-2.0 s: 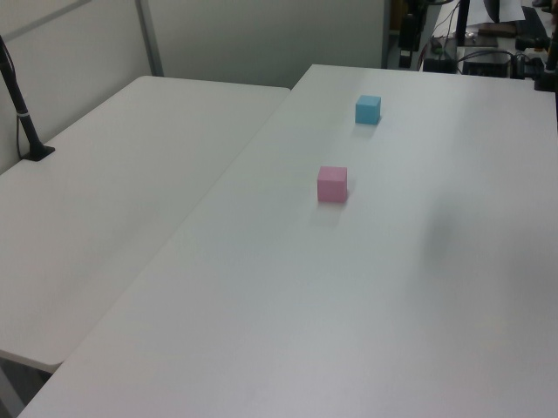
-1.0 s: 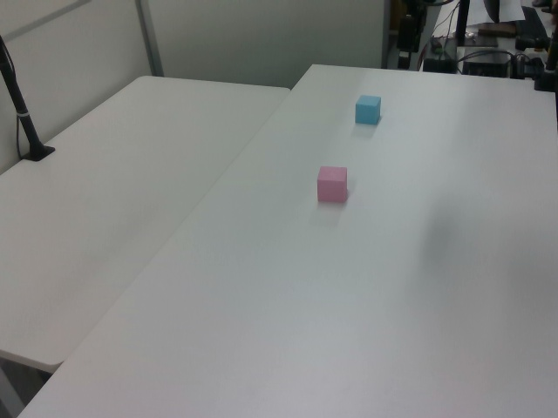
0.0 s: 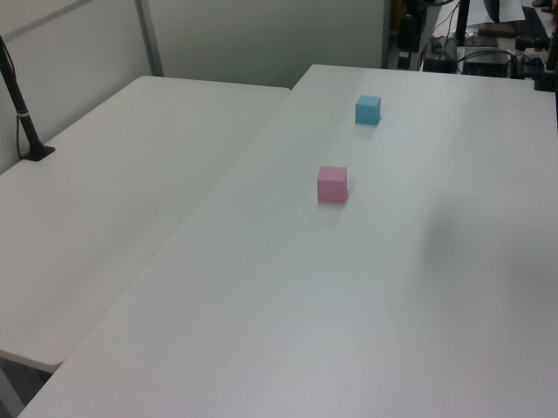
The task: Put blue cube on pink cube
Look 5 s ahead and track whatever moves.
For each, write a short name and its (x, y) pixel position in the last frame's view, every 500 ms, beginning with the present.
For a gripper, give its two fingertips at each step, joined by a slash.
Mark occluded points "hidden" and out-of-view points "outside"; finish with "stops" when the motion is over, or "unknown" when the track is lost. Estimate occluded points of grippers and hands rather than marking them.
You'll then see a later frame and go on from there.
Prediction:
gripper: (412, 53)/(403, 69) (412, 53)/(403, 69) (415, 55)/(406, 71) (415, 53)/(405, 68) (399, 48)/(384, 63) (389, 51)/(375, 67) (385, 73)/(373, 91) (377, 90)/(365, 108) (375, 95)/(364, 114) (377, 97)/(367, 116) (375, 99)/(366, 112)

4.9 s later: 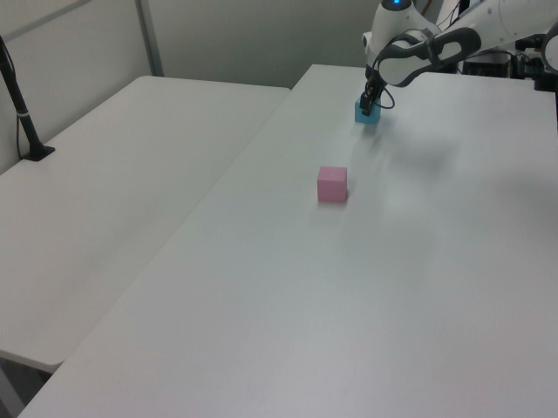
blue cube: (368, 110) (367, 83) (370, 61) (380, 58) (374, 80) (350, 111) (338, 129) (334, 145) (333, 157) (334, 162) (334, 165)
gripper: (376, 101)/(367, 114) (375, 76)/(365, 88) (379, 53)/(367, 63) (392, 47)/(382, 57) (383, 75)/(371, 85) (357, 105)/(346, 117) (345, 118)/(336, 132) (342, 138)/(335, 154) (339, 146)/(333, 163) (341, 141)/(331, 167) (343, 118)/(333, 143)

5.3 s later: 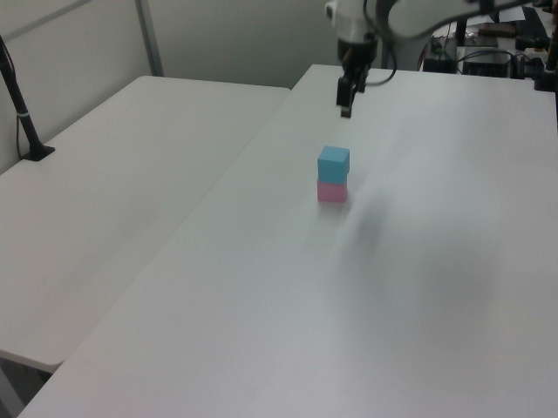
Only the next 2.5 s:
gripper: (359, 94)/(346, 117) (427, 39)/(410, 55) (435, 37)/(419, 53) (432, 45)/(421, 62) stops

